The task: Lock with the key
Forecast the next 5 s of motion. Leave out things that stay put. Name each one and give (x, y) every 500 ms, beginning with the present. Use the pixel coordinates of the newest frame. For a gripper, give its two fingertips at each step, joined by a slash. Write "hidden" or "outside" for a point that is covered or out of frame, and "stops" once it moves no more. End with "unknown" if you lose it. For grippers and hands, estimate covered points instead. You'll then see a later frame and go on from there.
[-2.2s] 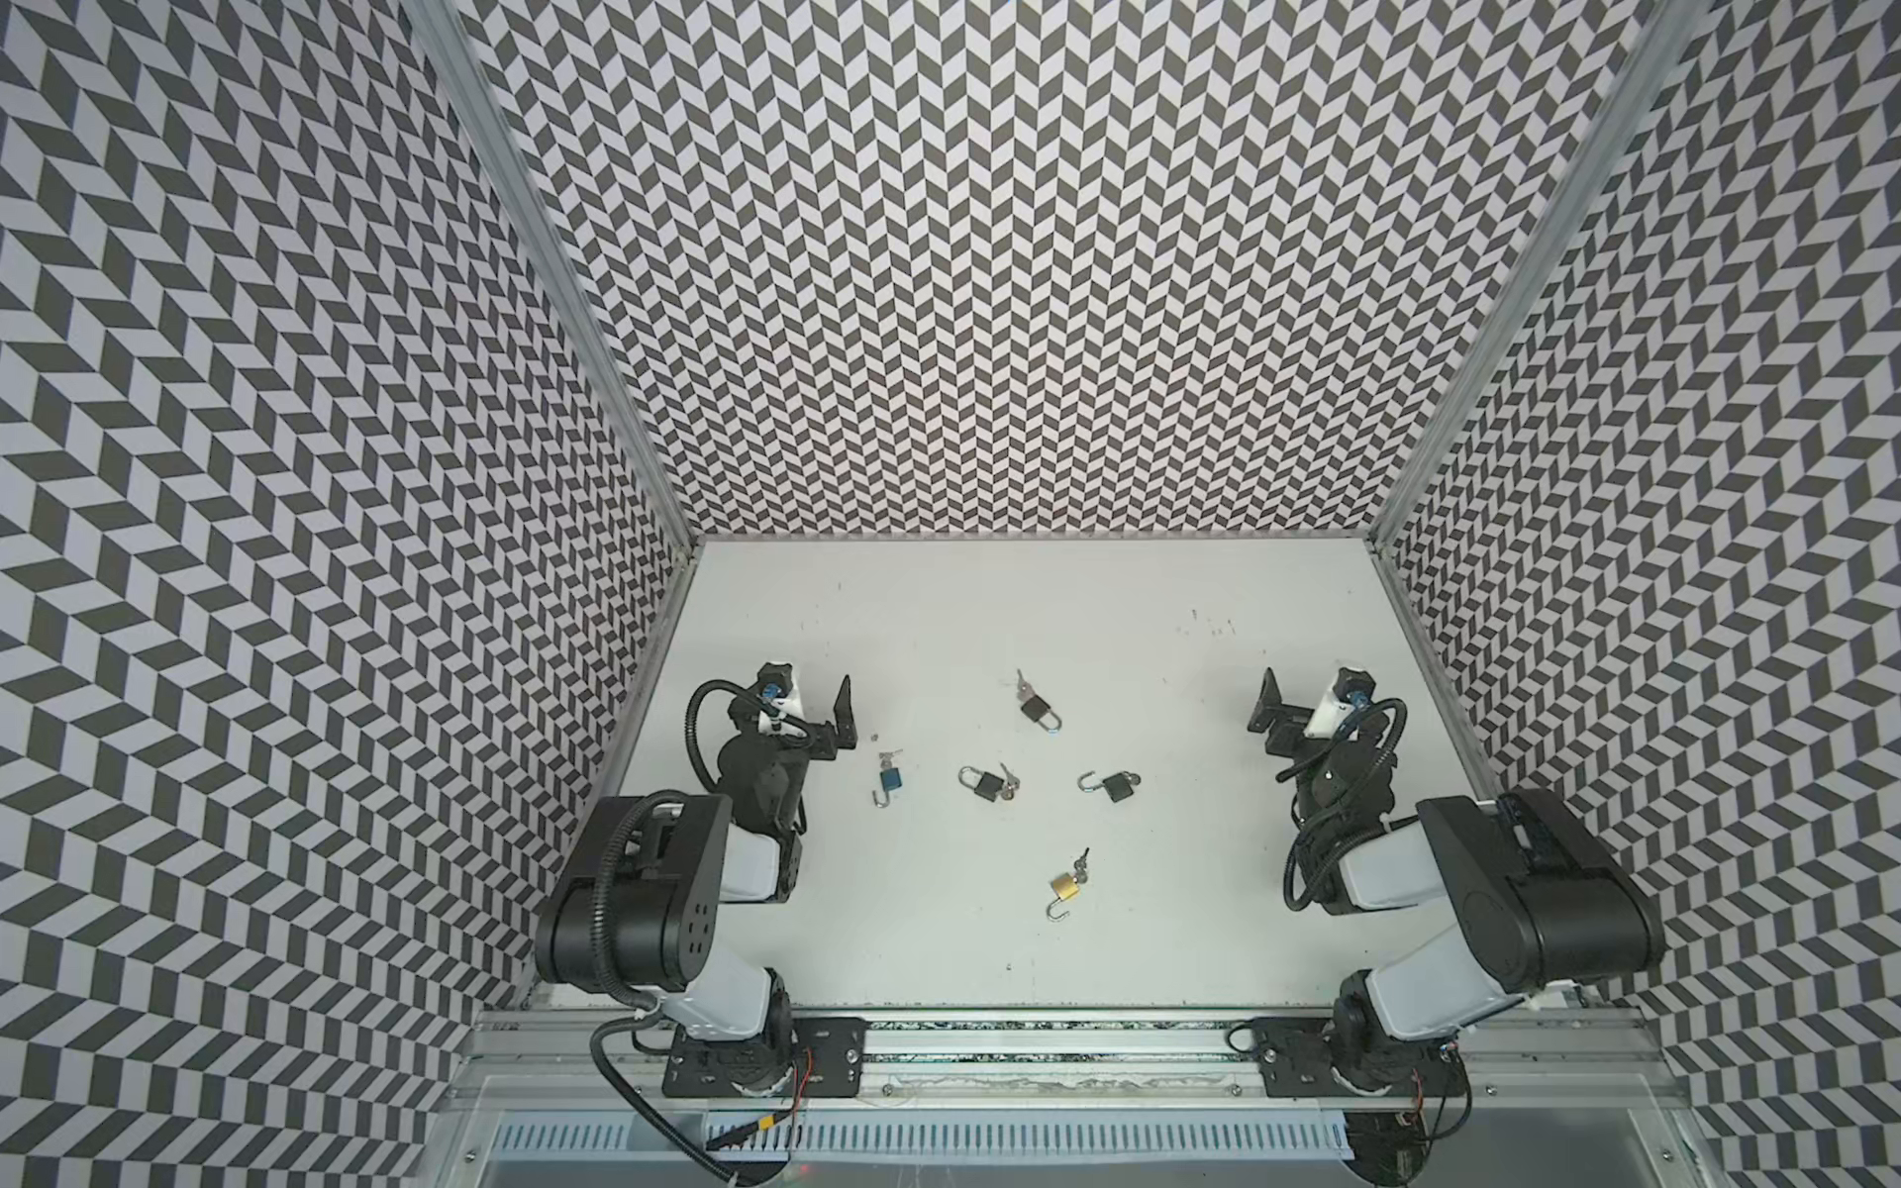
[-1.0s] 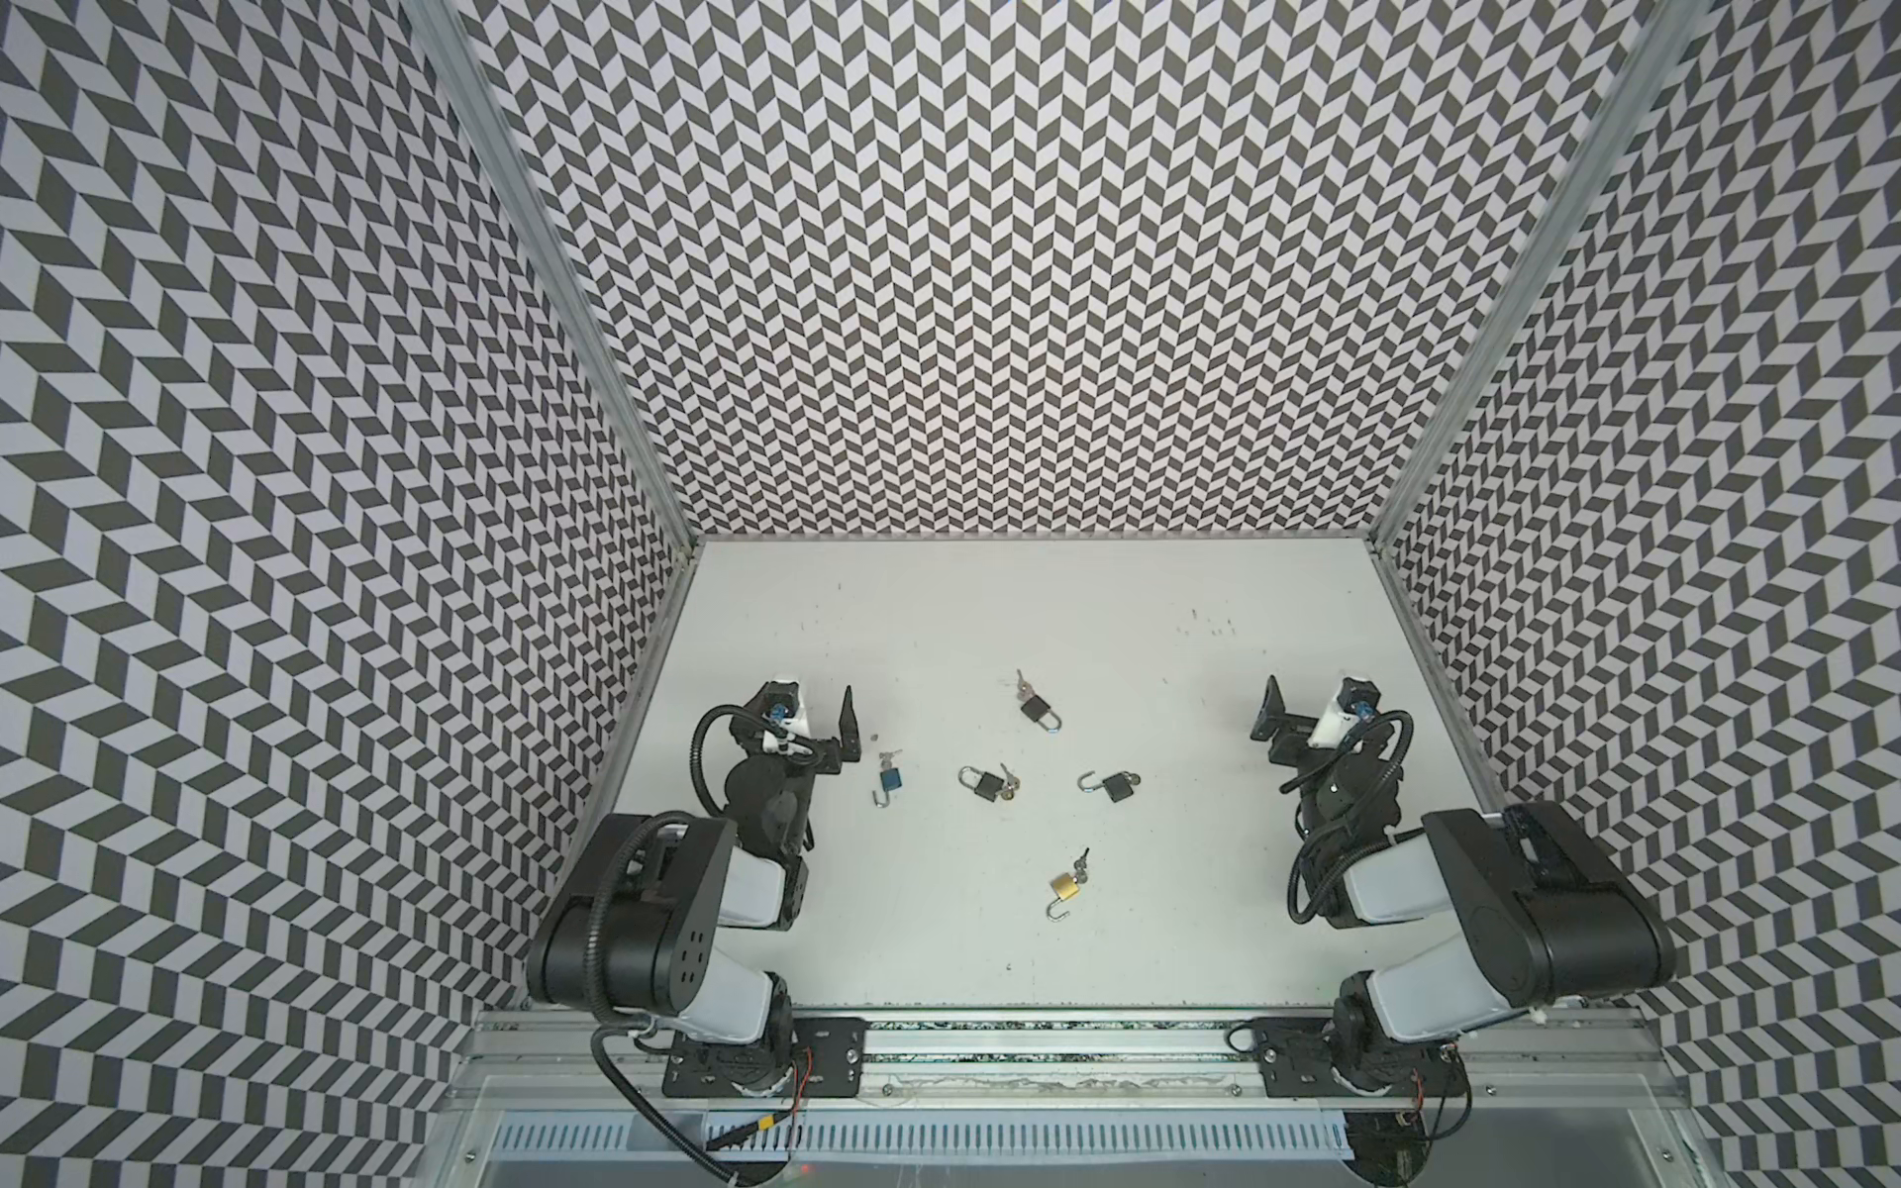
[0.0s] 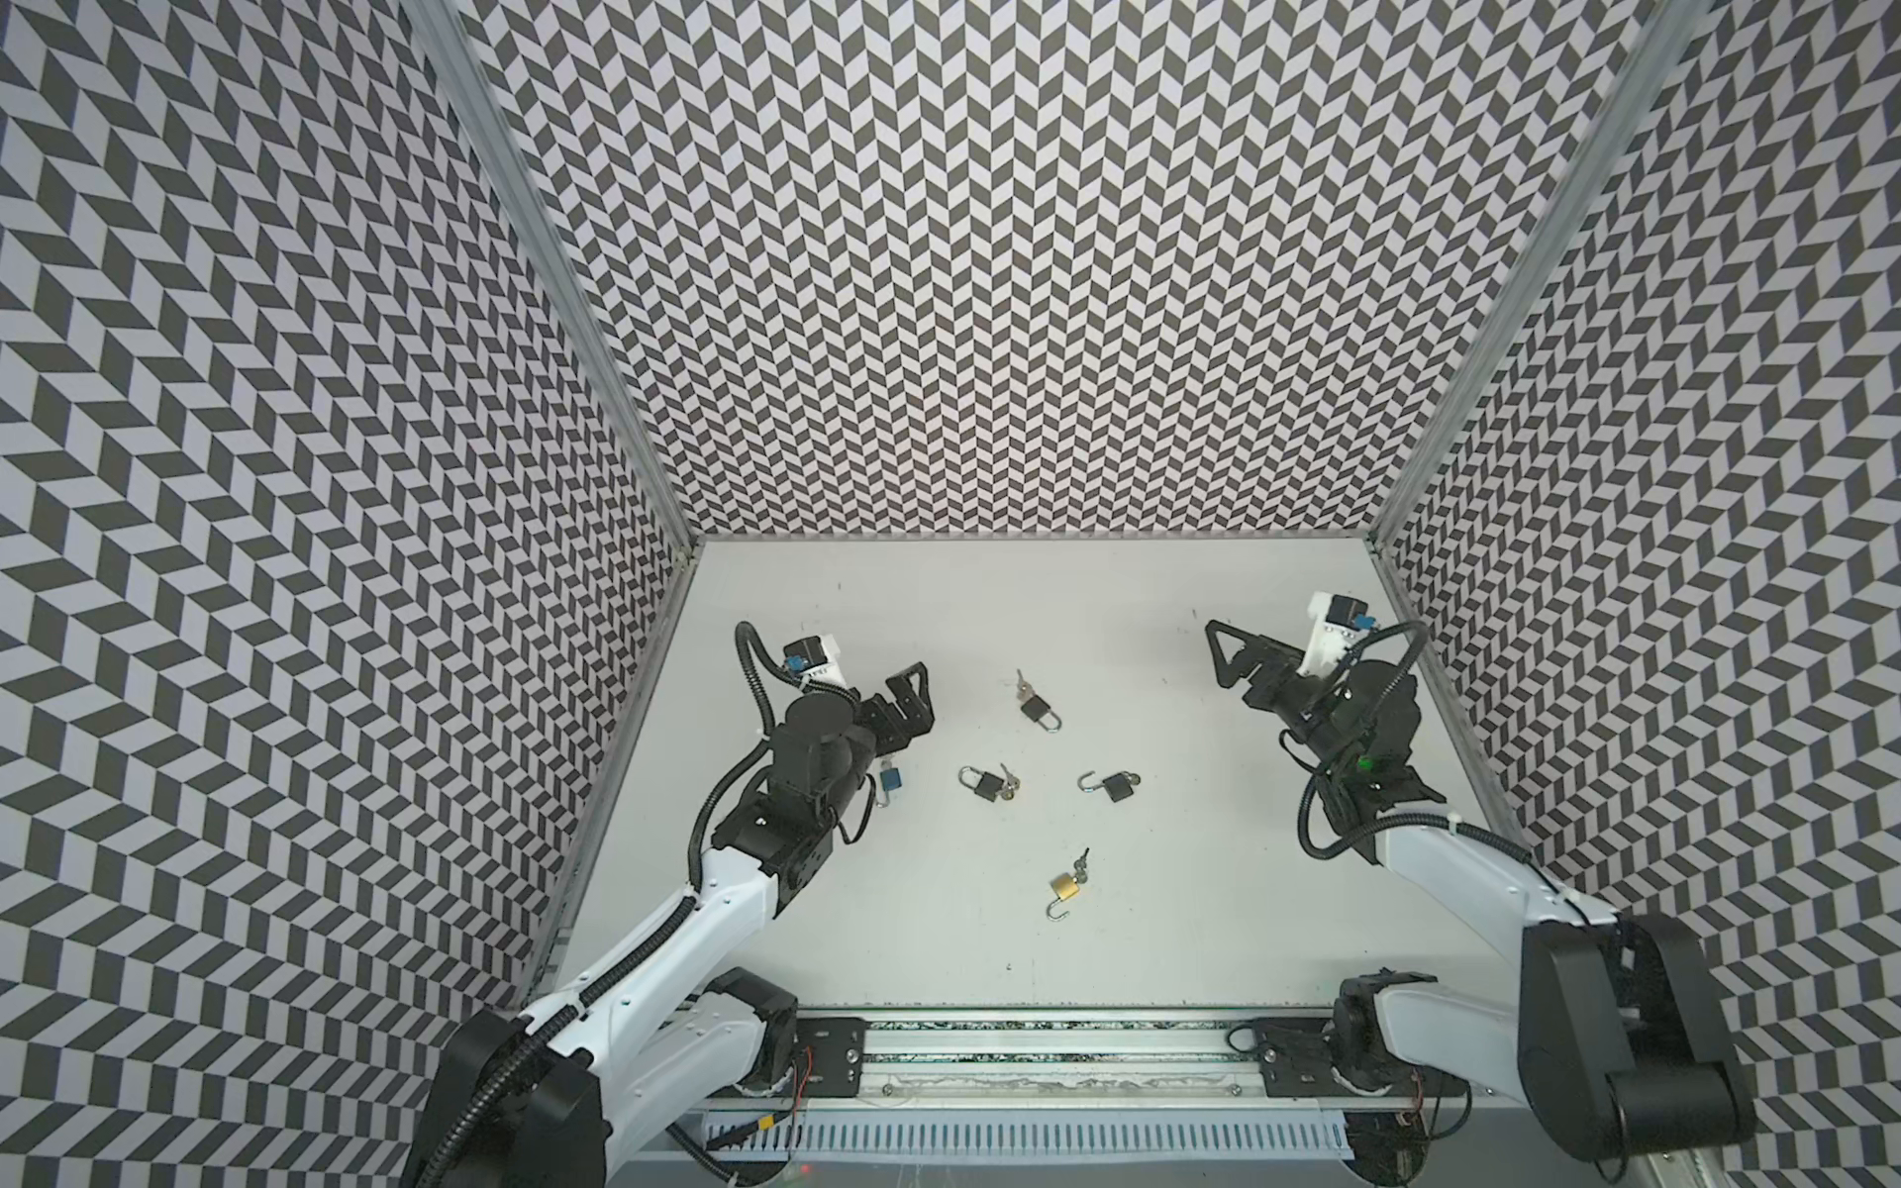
black padlock: (980, 781) (980, 781) (980, 781) (980, 781) (980, 781) (980, 781) (980, 781) (983, 764) (1001, 732) (1037, 713) (1044, 723)
robot's left gripper: (857, 689)/(920, 666) (888, 749)/(943, 726) (847, 755)/(886, 722) (839, 754)/(874, 722) (840, 754)/(875, 723) (840, 754)/(875, 723) (839, 754)/(875, 724) (837, 755)/(874, 726) (900, 716)/(934, 716) (958, 695)/(987, 717) (1015, 718)/(1038, 740)
robot's right gripper: (1209, 624)/(1253, 638) (1025, 726)/(1062, 696) (988, 781)/(1012, 744) (973, 790)/(993, 752) (974, 802)/(992, 765) (980, 802)/(995, 773) (982, 799)/(992, 777) (986, 796)/(995, 777) (1006, 733)/(1019, 713) (1036, 729)/(1050, 707) (1048, 759)/(1057, 733)

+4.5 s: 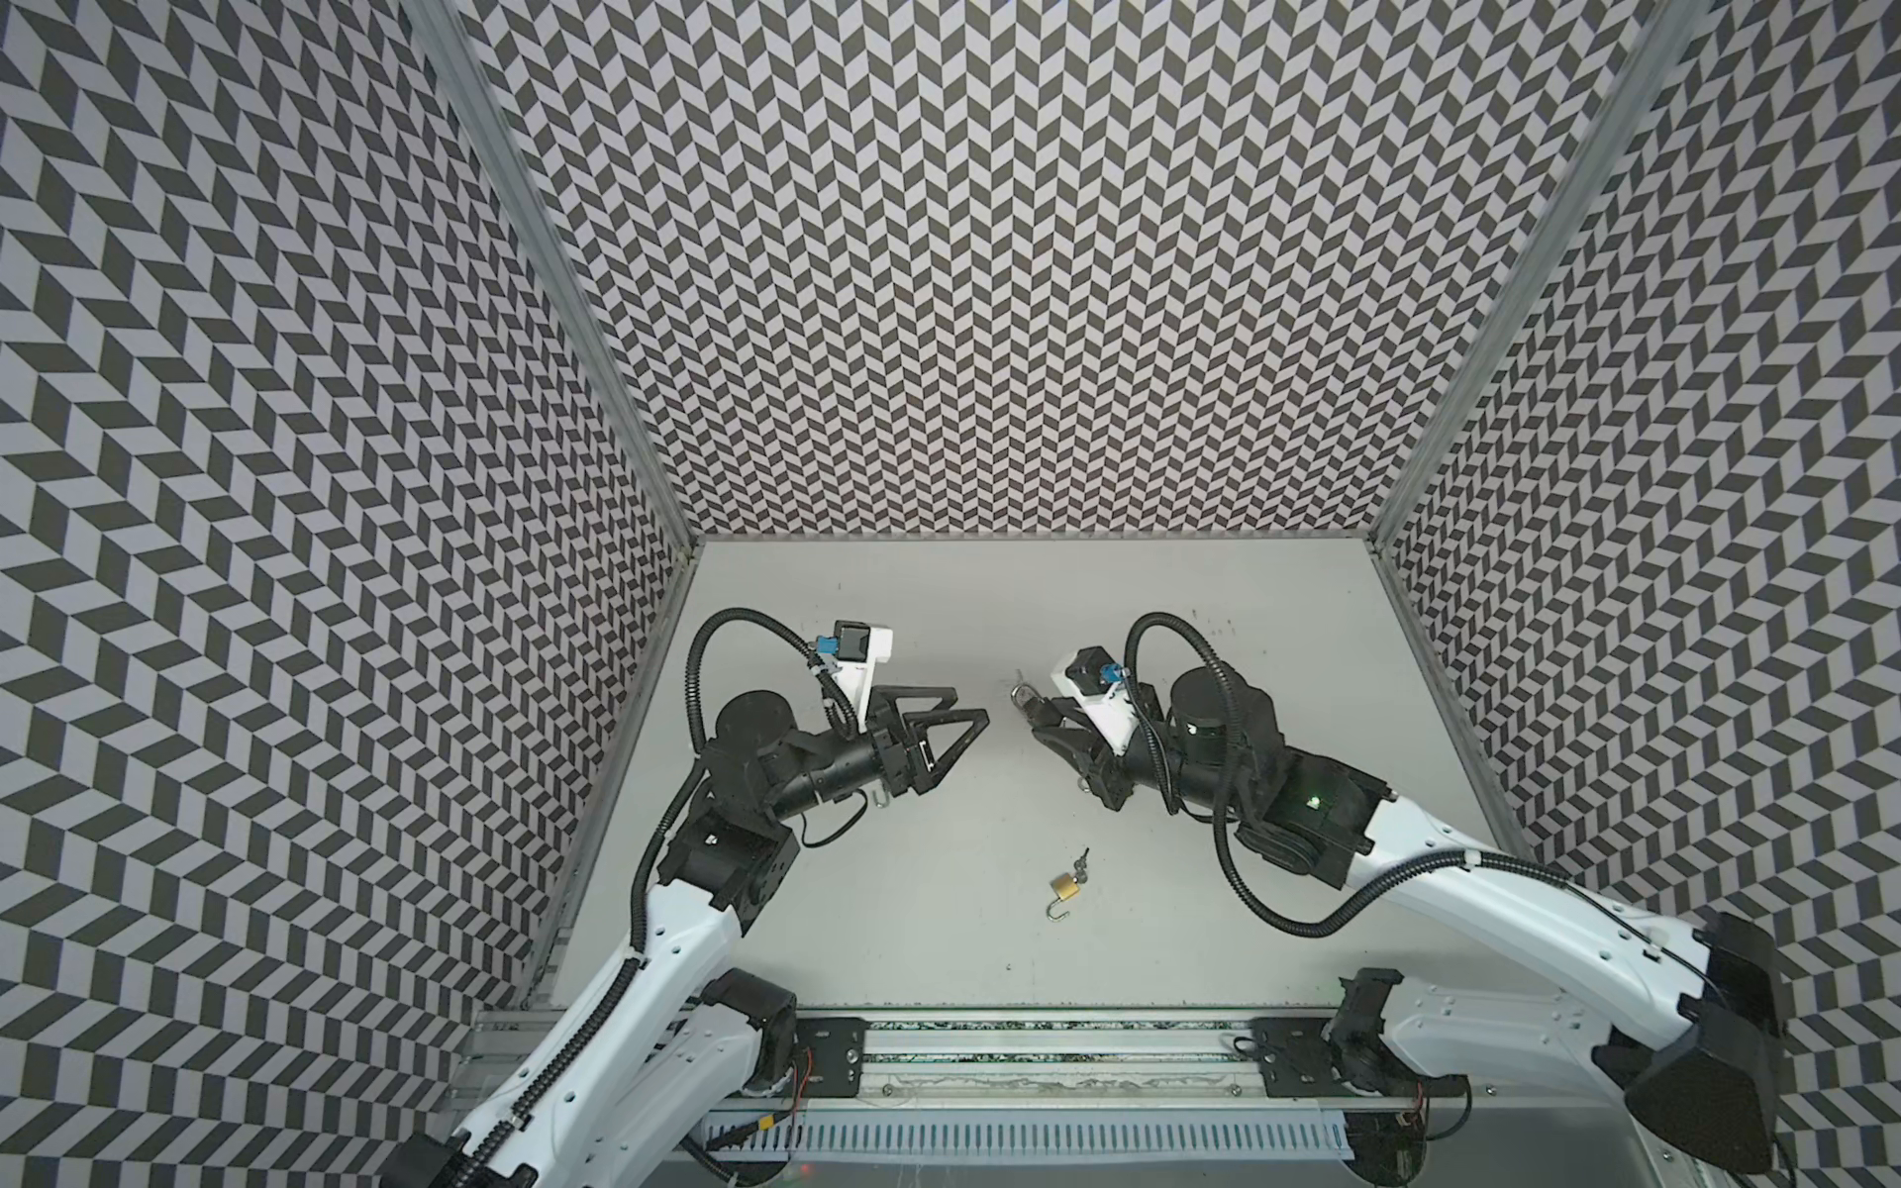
robot's left gripper: (958, 695)/(987, 717) (1015, 718)/(1038, 740) (1032, 725)/(1046, 737) (1038, 730)/(1040, 731) (1027, 711)/(1027, 712) (1034, 706)/(1035, 708) (1044, 713)/(1044, 715) (1045, 716)/(1045, 718) (1046, 716)/(1046, 718) (1046, 716)/(1046, 718) (1023, 670)/(1047, 715)
robot's right gripper: (1036, 729)/(1050, 707) (1048, 759)/(1057, 733) (1052, 764)/(1060, 737) (1052, 765)/(1059, 738) (1084, 746)/(1109, 661) (1105, 755)/(1095, 685) (1082, 767)/(1069, 710) (1076, 750)/(1068, 708) (1065, 738)/(1061, 718) (1064, 732)/(1062, 722) (1084, 717)/(1084, 708)

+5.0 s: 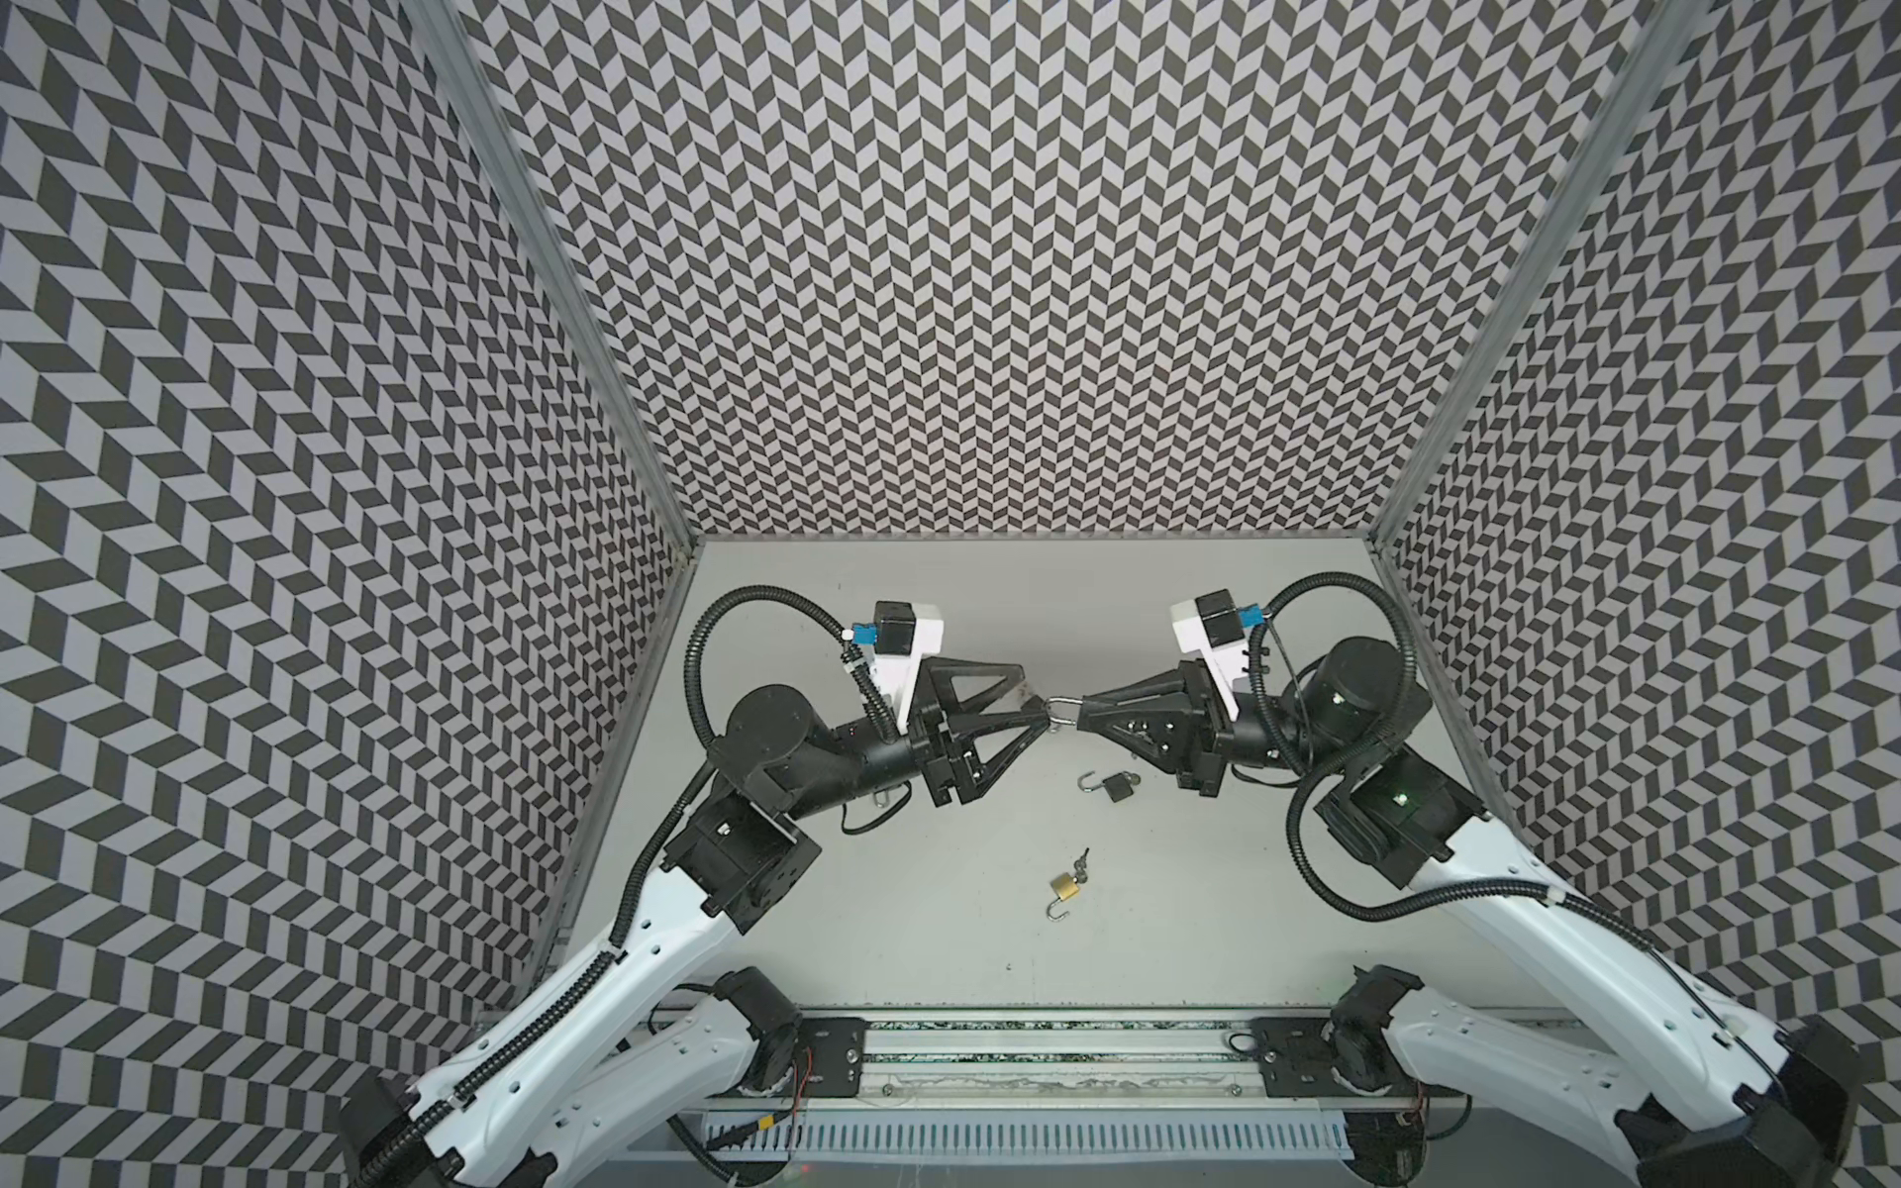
black padlock: (1078, 713) (1084, 724) (1089, 735) (1093, 744) (1093, 745) (1091, 750) (1095, 751) (1101, 749) (1105, 744) (1104, 723) (1096, 739)
robot's left gripper: (1023, 672)/(1047, 717) (1041, 709)/(1059, 754) (1061, 728)/(1070, 760) (1076, 746)/(1079, 759) (1077, 749)/(1078, 751) (1091, 752)/(1091, 754) (1092, 746)/(1092, 748) (1093, 748)/(1093, 750) (1096, 750)/(1097, 752) (1071, 725)/(1088, 785) (1065, 728)/(1082, 780)
robot's right gripper: (1088, 714)/(1088, 705) (1109, 739)/(1107, 730) (1109, 745)/(1106, 735) (1107, 745)/(1104, 735) (1106, 746)/(1104, 737) (1094, 761)/(1091, 751) (1102, 760)/(1100, 750) (1111, 755)/(1109, 745) (1117, 749)/(1115, 741) (1113, 725)/(1113, 716) (1101, 746)/(1101, 737)

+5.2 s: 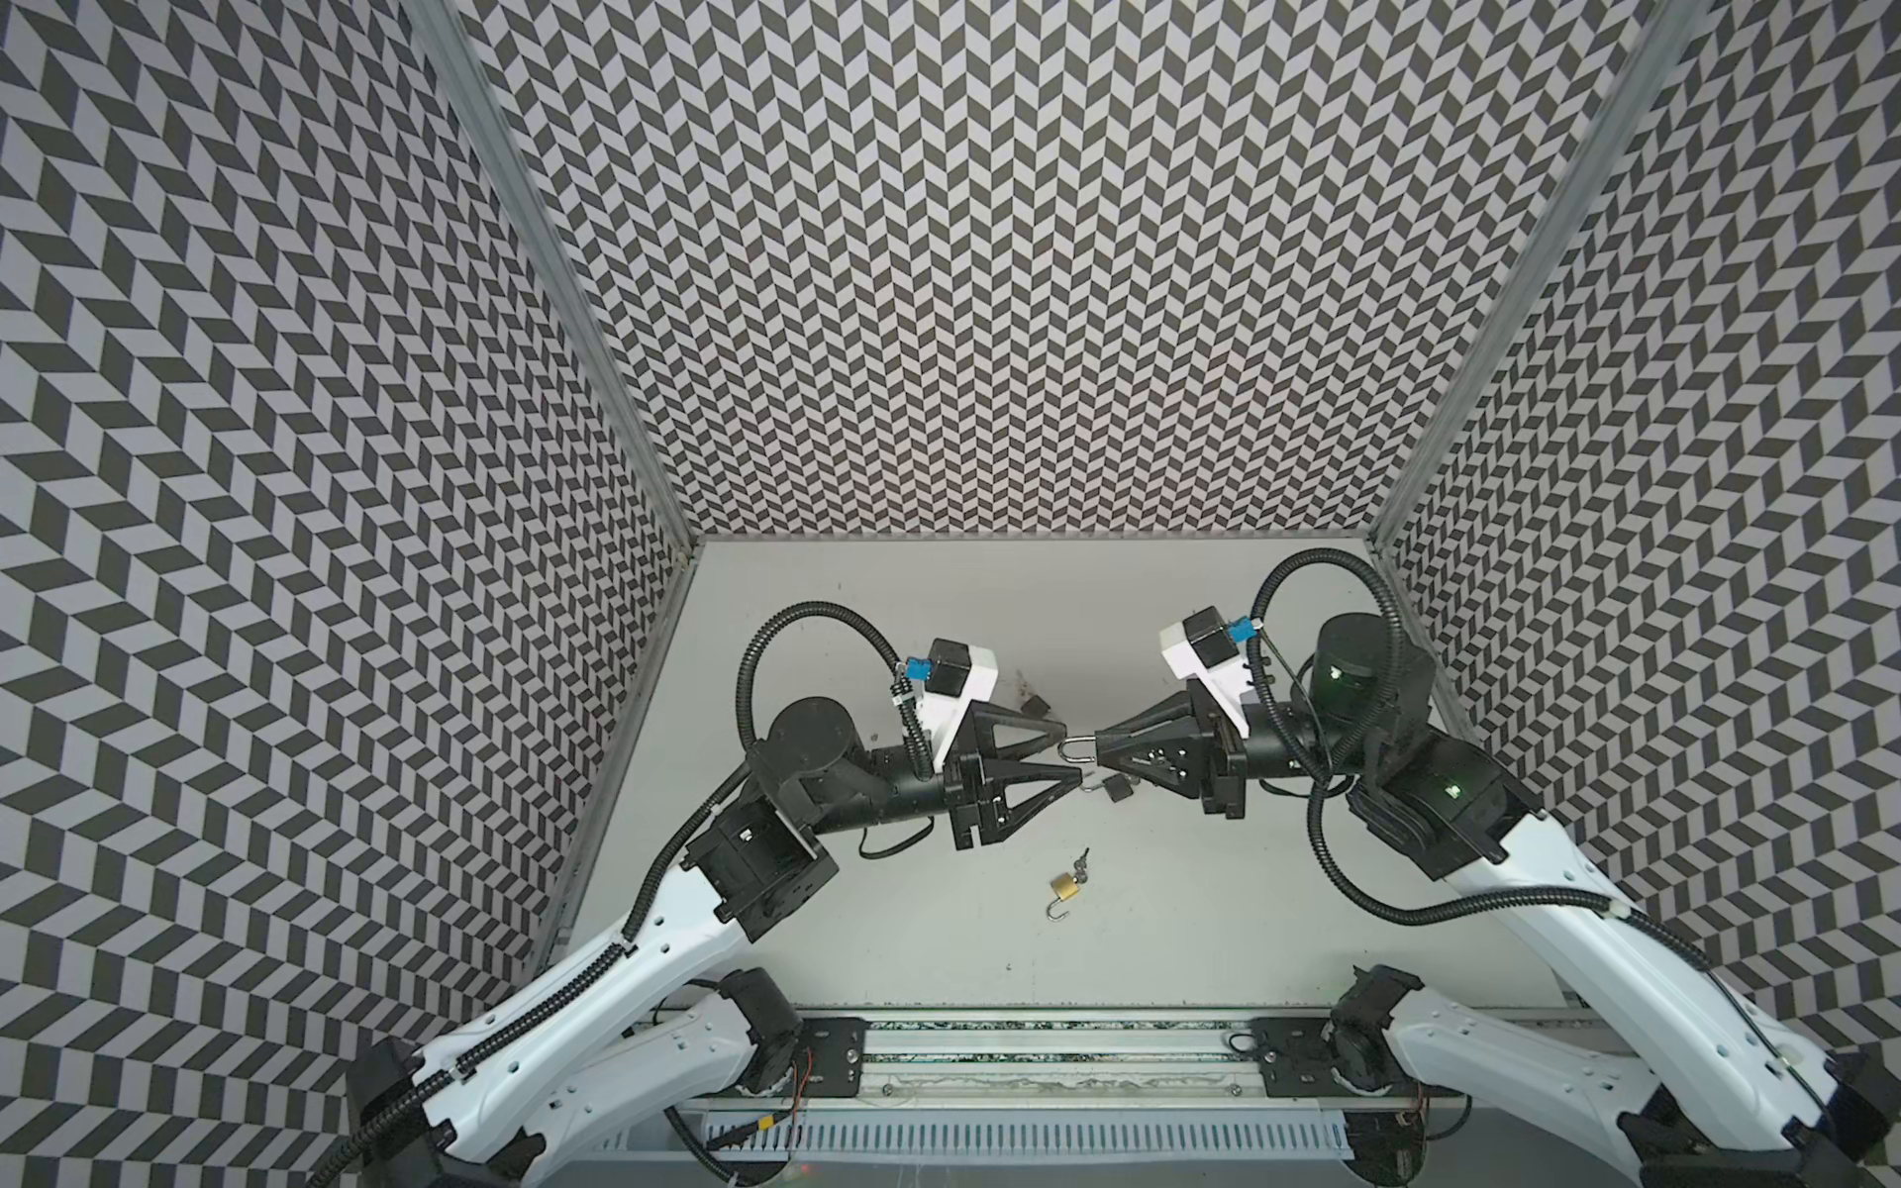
black padlock: (1093, 748) (1093, 757) (1096, 757) (1096, 757) (1092, 757) (1095, 764) (1075, 752) (1072, 756) (1072, 758) (1066, 755) (1041, 728)
robot's left gripper: (1067, 732)/(1081, 775) (1075, 749)/(1079, 760) (1076, 751)/(1079, 762) (1076, 755)/(1077, 757) (1080, 759)/(1080, 761) (1086, 763)/(1086, 765) (1050, 741)/(1051, 743) (1054, 755)/(1055, 757) (1054, 756)/(1055, 758) (1052, 754)/(1052, 756) (1013, 722)/(1014, 724)

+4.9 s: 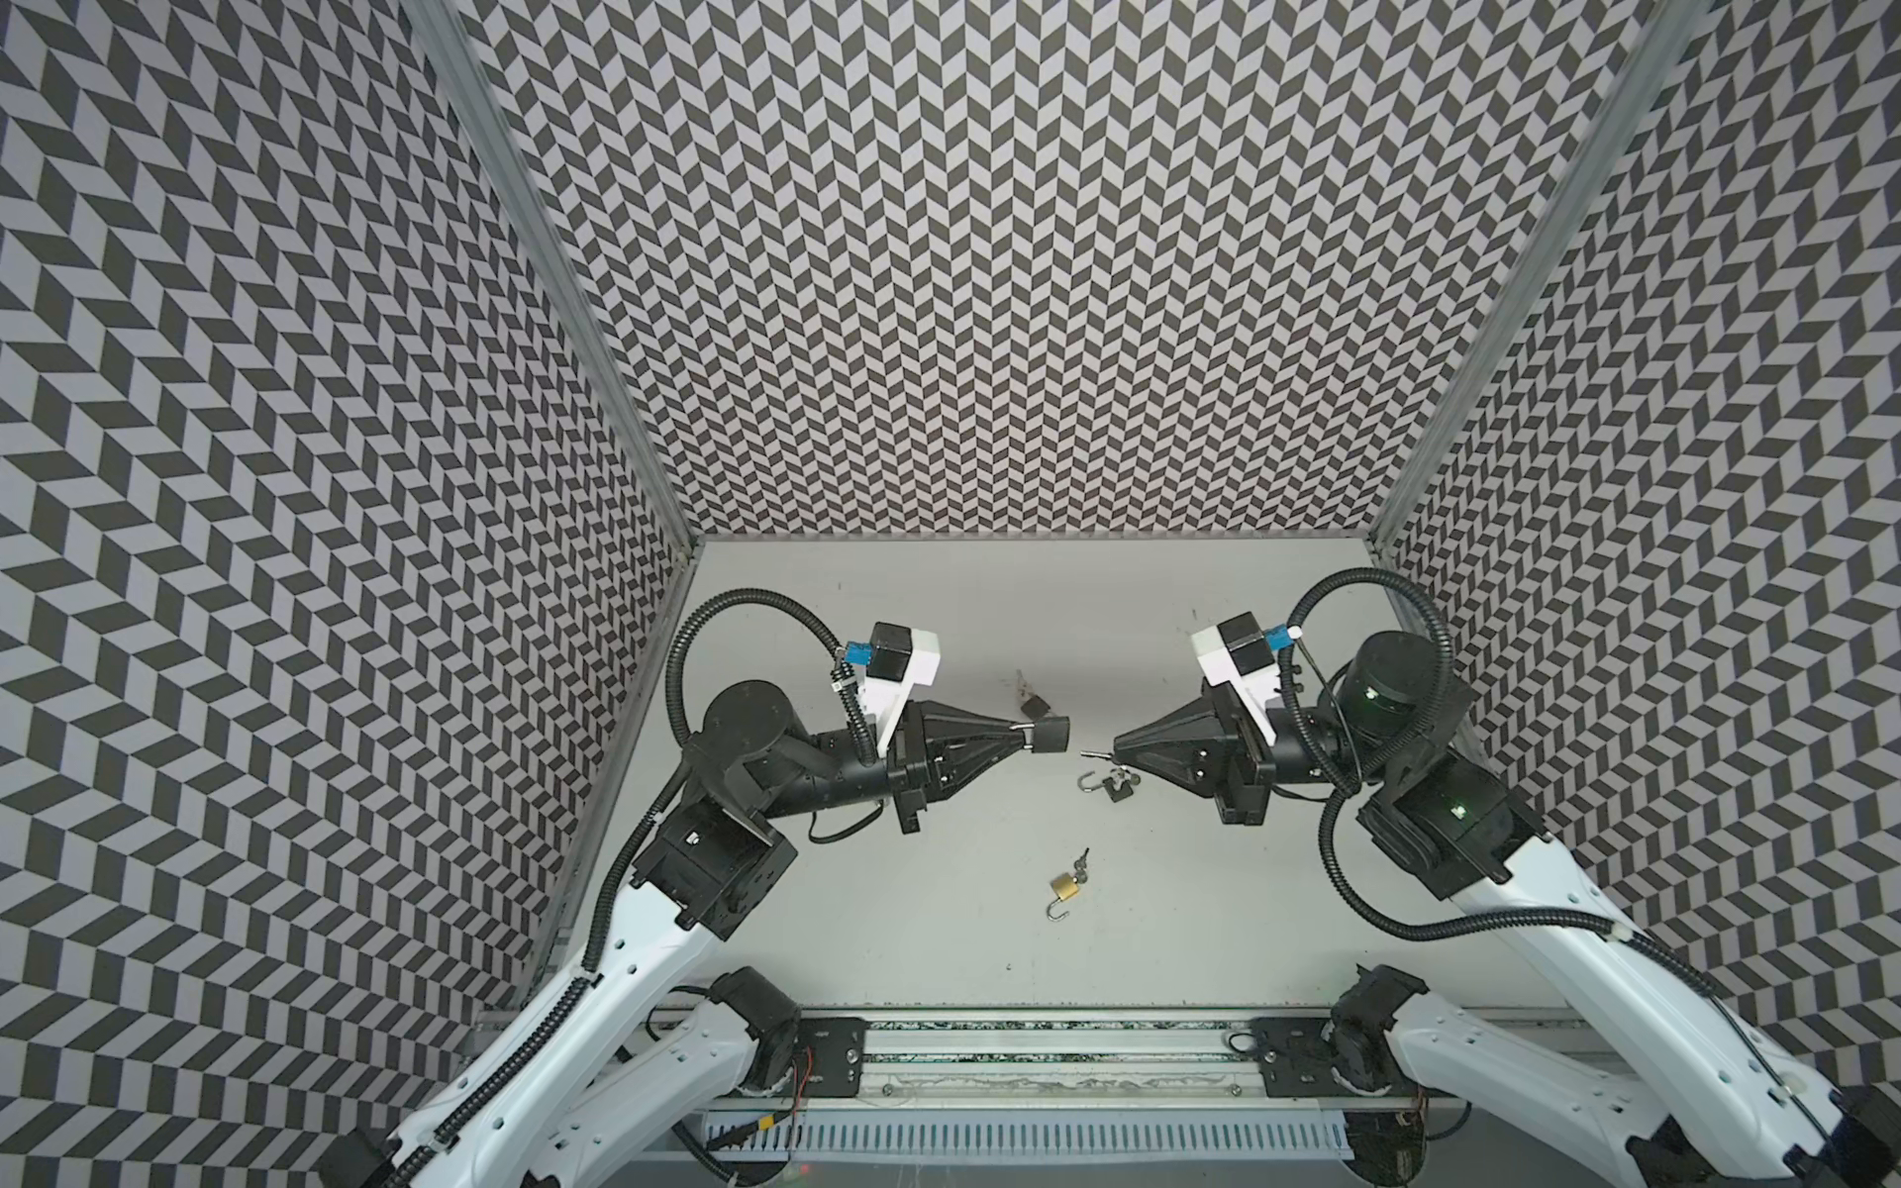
black padlock: (1040, 734) (1048, 708) (1075, 687) (1114, 668) (1096, 673) (1077, 677) (1071, 683) (1084, 689) (1099, 716) stops
silver keys on ring: (1111, 766) (1141, 749) hidden hidden hidden hidden (1191, 778) stops
robot's left gripper: (1022, 732)/(1022, 734) (1019, 684)/(1020, 685) (1071, 697)/(1073, 697) (1112, 666)/(1113, 666) (1090, 667)/(1092, 668) (1084, 677)/(1086, 677) (1046, 666)/(1048, 666) (1072, 688)/(1073, 689) (1088, 711)/(1088, 712) stops
robot's right gripper: (1116, 752)/(1116, 750) (1145, 716)/(1146, 715) (1192, 750)/(1194, 751) (1221, 770)/(1222, 771) (1197, 763)/(1198, 764) (1182, 754)/(1197, 759) (1172, 693)/(1197, 696) (1114, 735)/(1116, 709) (1115, 729)/(1113, 711) (1109, 729)/(1107, 721) (1107, 731)/(1106, 726)

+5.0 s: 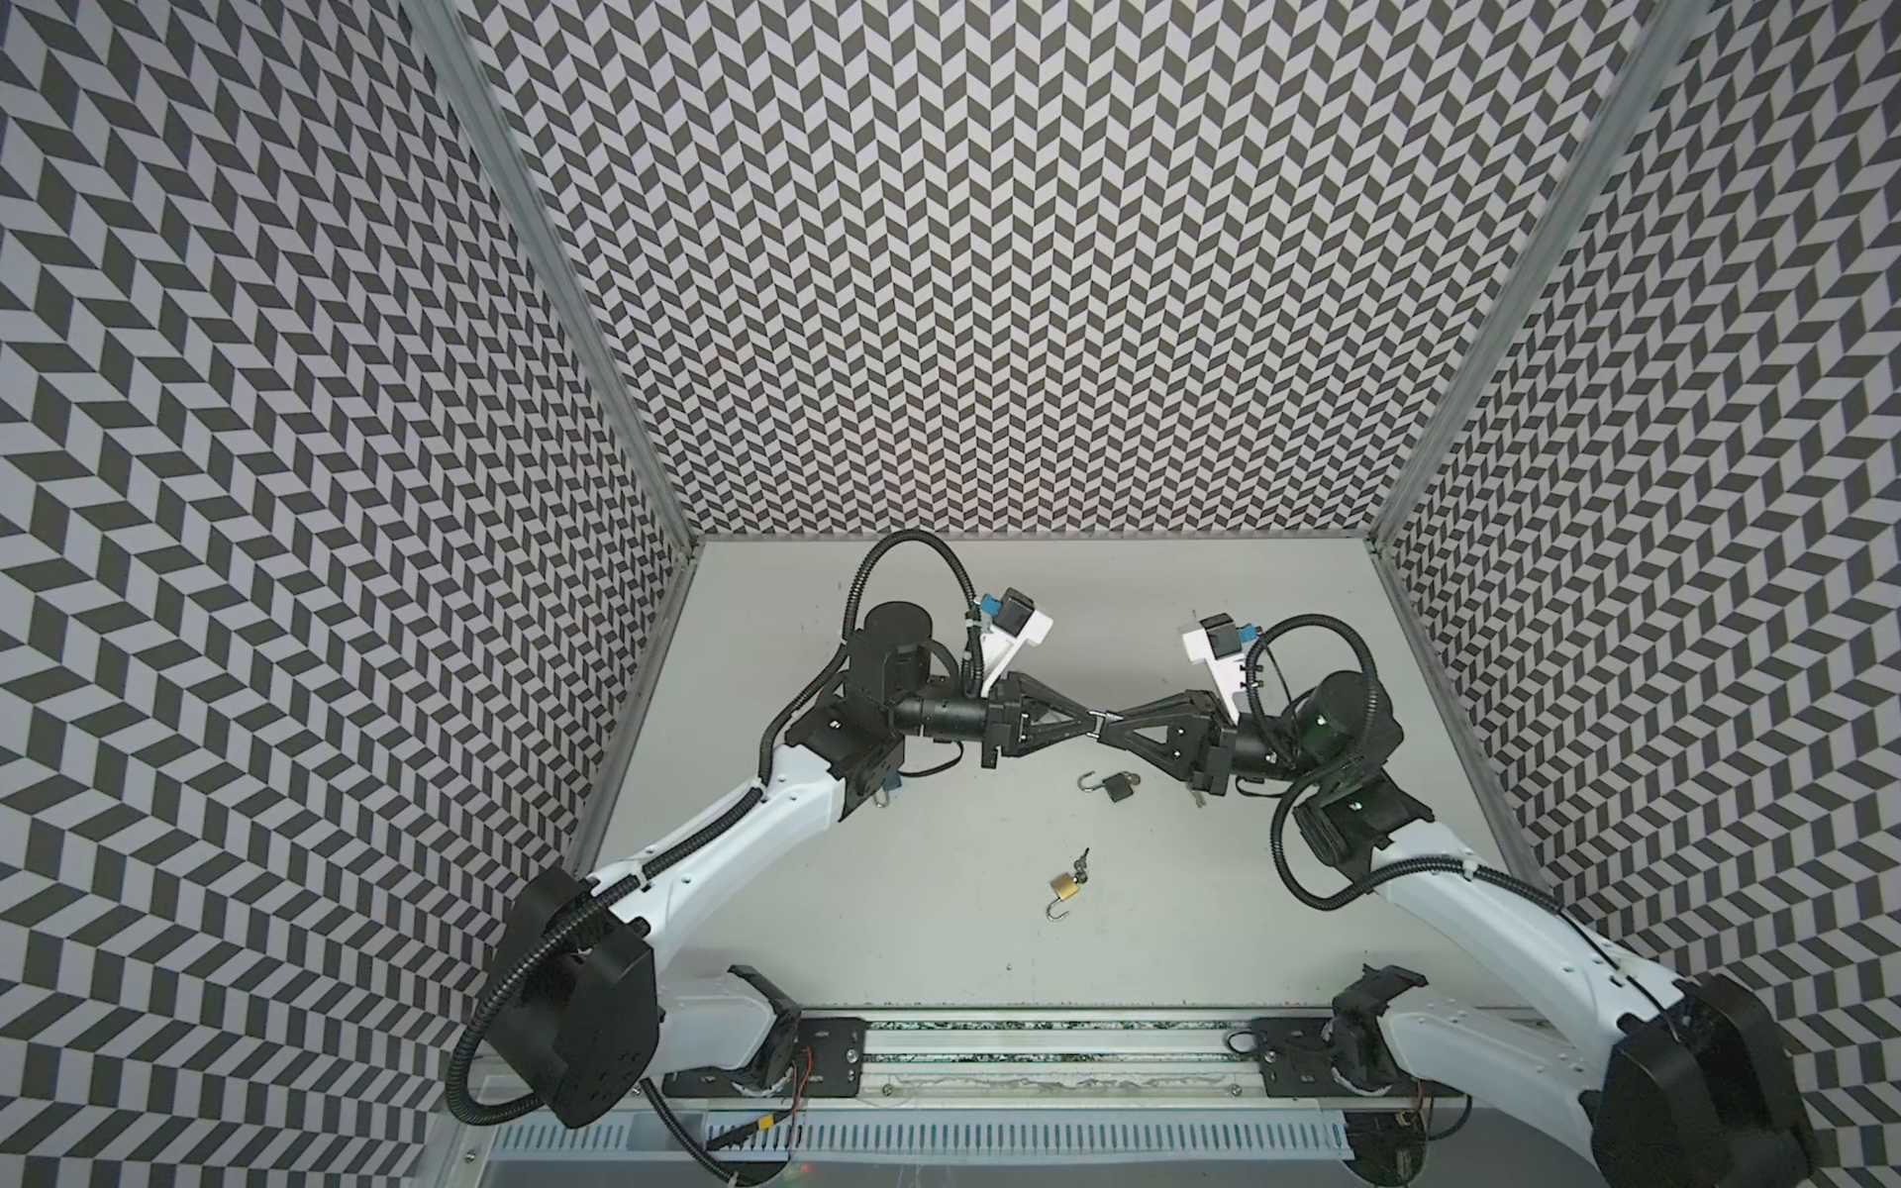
black padlock: (1105, 725) (1130, 727) (1155, 729) (1164, 722) (1154, 706) (1155, 704) (1155, 704) (1151, 704) (1150, 704) (1150, 704) hidden
robot's left gripper: (1095, 720)/(1095, 721) (1047, 653)/(1094, 689) (1042, 722)/(1105, 739) (1029, 709)/(1095, 723) (1021, 699)/(1086, 714) (1015, 701)/(1080, 714) (1012, 702)/(1076, 714) (1012, 719)/(1073, 730) (975, 781)/(1025, 781) (996, 781)/(1044, 786) (1004, 785)/(1051, 792)
robot's right gripper: (1107, 731)/(1106, 726) (1139, 710)/(1142, 707) (1174, 723)/(1179, 726) (1160, 717)/(1165, 720) (1151, 702)/(1156, 705) (1154, 697)/(1158, 701) (1158, 695)/(1167, 703) (1178, 695)/(1191, 703) (1126, 748)/(1142, 750) (1104, 753)/(1124, 755) (1093, 770)/(1116, 770)

